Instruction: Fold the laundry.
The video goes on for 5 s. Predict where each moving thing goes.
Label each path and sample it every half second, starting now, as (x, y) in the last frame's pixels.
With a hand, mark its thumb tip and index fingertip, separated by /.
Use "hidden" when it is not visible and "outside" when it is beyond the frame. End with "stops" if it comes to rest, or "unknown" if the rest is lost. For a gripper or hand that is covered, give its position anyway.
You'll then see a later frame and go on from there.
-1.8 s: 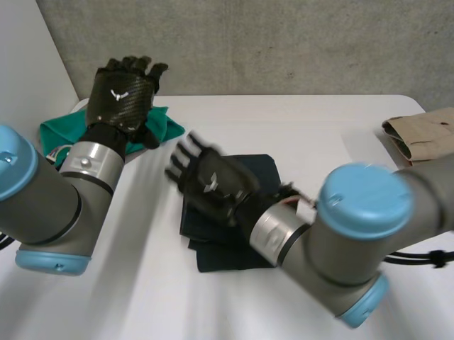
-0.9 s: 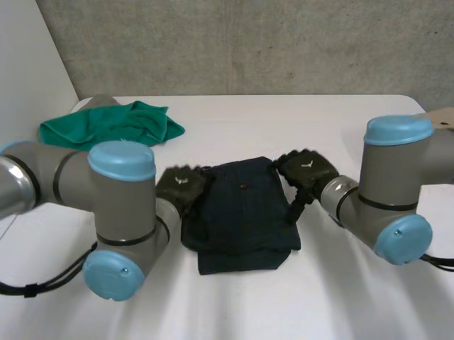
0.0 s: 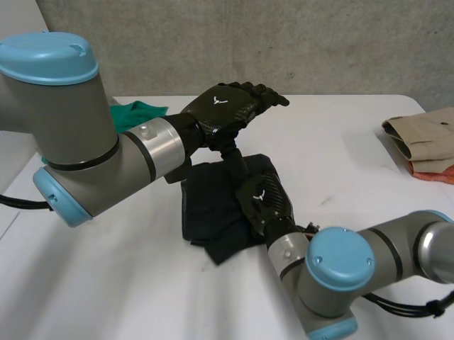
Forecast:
dark navy folded shorts: (231, 205) (361, 95) (425, 97) (431, 128) stops
green towel: (109, 131) (109, 131) (109, 131) (109, 131) (111, 123) (114, 109) (117, 96) (265, 205) (265, 213) (265, 216) (272, 207)
left robot hand: (243, 177)/(287, 103) (245, 140)/(293, 52) (251, 138)/(301, 47) (264, 146)/(320, 52) (233, 124)/(280, 45) (170, 88)/(197, 40) (106, 51)/(113, 35) (248, 143)/(253, 127) (217, 173)/(234, 140) (196, 188)/(220, 148) (210, 161)/(222, 141)
right robot hand: (254, 231)/(239, 193) outside outside outside outside outside (351, 212)/(319, 154) (373, 186)/(359, 118) (327, 235)/(316, 176) (292, 263)/(284, 217) (310, 217)/(298, 193)

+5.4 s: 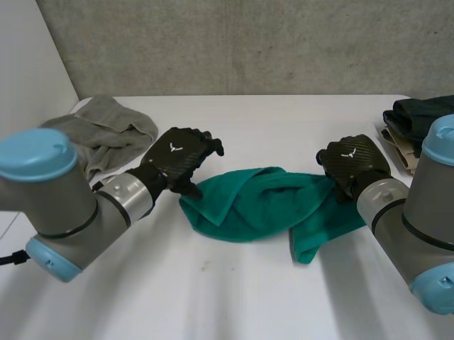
green towel: (275, 207) (277, 208) (303, 205) (330, 202) (332, 197) (318, 191) (304, 186) (273, 156) (231, 110) (227, 190) (228, 190)
left robot hand: (198, 195)/(221, 153) (191, 212)/(216, 174) (194, 209)/(221, 165) (197, 207)/(226, 155) (181, 195)/(205, 148) (152, 177)/(167, 143) (123, 159)/(129, 138) (116, 139)/(116, 124) (123, 117)/(121, 103) (139, 192)/(144, 149) (123, 213)/(141, 174)
right robot hand: (340, 198)/(323, 171) (339, 201)/(321, 174) (357, 182)/(341, 160) (376, 163)/(360, 146) (385, 157)/(369, 142) (388, 160)/(370, 144) (390, 162)/(372, 146) (368, 150)/(351, 132) (328, 127)/(315, 108) (331, 196)/(314, 174) (331, 198)/(314, 174)

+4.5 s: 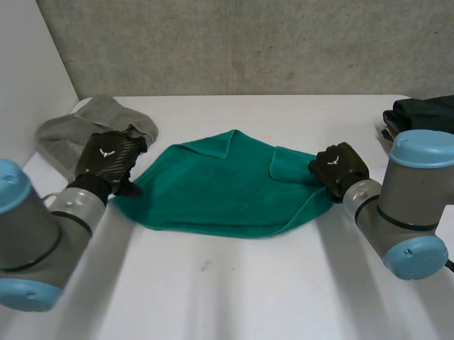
green towel: (227, 190) (228, 190) (230, 187) (235, 182) (237, 184) (240, 185) (244, 187) (254, 191) (258, 191) (262, 190) (273, 192)
left robot hand: (139, 192)/(144, 149) (123, 213)/(141, 174) (116, 198)/(133, 171) (116, 171)/(124, 157) (118, 188)/(127, 172) (119, 206)/(130, 186) (123, 212)/(134, 191) (133, 175)/(144, 155) (137, 174)/(151, 142) (141, 182)/(157, 135) (132, 185)/(149, 126)
right robot hand: (331, 196)/(314, 174) (331, 198)/(314, 174) (337, 191)/(320, 167) (347, 184)/(329, 161) (356, 200)/(338, 177) (366, 216)/(346, 192) (372, 220)/(353, 197) (369, 180)/(354, 161) (384, 183)/(371, 163) (403, 197)/(392, 174) (383, 183)/(368, 159)

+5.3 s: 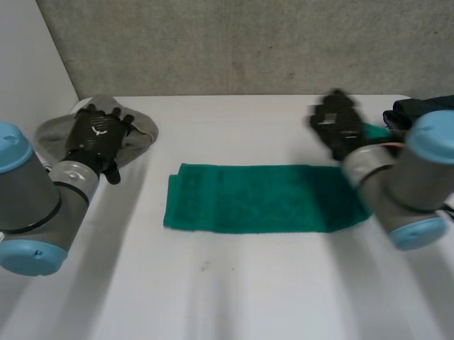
green towel: (287, 194) (235, 197) (235, 196) (233, 200) (260, 208) (237, 211) (238, 212) (237, 213) (232, 206) (248, 166) (364, 68)
left robot hand: (116, 181)/(131, 119) (116, 184)/(130, 120) (175, 191)/(196, 133) (167, 224)/(184, 167) (151, 204)/(166, 136) (159, 194)/(169, 125) (217, 218)/(238, 153) (227, 195)/(262, 127) (232, 186)/(275, 119) (227, 177)/(271, 109) (217, 150)/(258, 74)
right robot hand: (336, 152)/(314, 126) (199, 193)/(180, 165) (290, 224)/(269, 177) (312, 228)/(294, 191) (319, 220)/(296, 187) (220, 246)/(184, 200) (266, 230)/(248, 171) (259, 255)/(235, 195) (251, 244)/(229, 196) (268, 188)/(256, 156) (371, 62)/(359, 27)

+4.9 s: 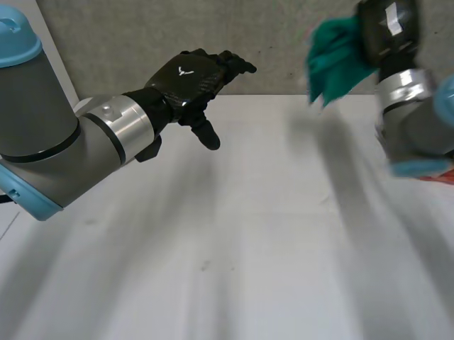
green towel: (345, 58) (438, 108) stops
gray towel: (96, 139) (96, 139) (96, 139) hidden (96, 139) (96, 139) (94, 142) (95, 141) (113, 100) (218, 174) (239, 207)
left robot hand: (214, 147)/(255, 70) (229, 162)/(272, 87) (250, 167)/(301, 85) (263, 124)/(313, 14) (70, 148)/(93, 98) (84, 178)/(104, 150) (104, 105)/(108, 81) (97, 179)/(106, 150) (130, 84)/(135, 60) (209, 100)/(214, 76) (209, 136)/(217, 113)
right robot hand: (371, 62)/(359, 27) outside outside outside (325, 205)/(289, 145) (327, 232)/(293, 174) (328, 234)/(294, 175) (332, 234)/(298, 176) (335, 234)/(302, 176) (344, 212)/(325, 150) (302, 203)/(275, 152)

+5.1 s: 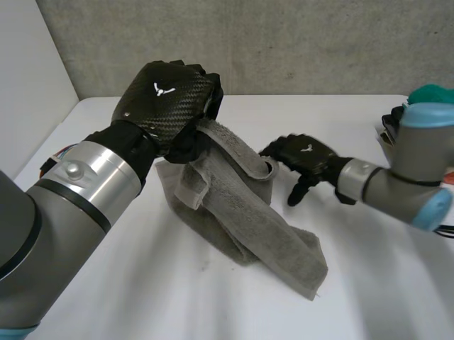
gray towel: (238, 210) (222, 174) (265, 215) (261, 218) (257, 214) (253, 209) (250, 207) (223, 171) (166, 140) (145, 127) (135, 138)
left robot hand: (204, 143)/(213, 120) (151, 119)/(158, 99) (148, 173)/(156, 158) (134, 184)/(142, 168) (118, 174)/(126, 159) (112, 167)/(120, 153) (115, 171)/(124, 156) (110, 102)/(118, 85) (95, 40)/(102, 18) (77, 35)/(94, 8) (65, 30)/(85, 6)
right robot hand: (292, 203)/(261, 154) (326, 164)/(308, 137) (315, 248)/(294, 212) (325, 247)/(294, 214) (353, 210)/(327, 191) (356, 186)/(338, 175) (333, 187)/(318, 175) (354, 108)/(339, 80) (350, 69)/(338, 15) (273, 168)/(249, 109) (243, 144)/(234, 127)

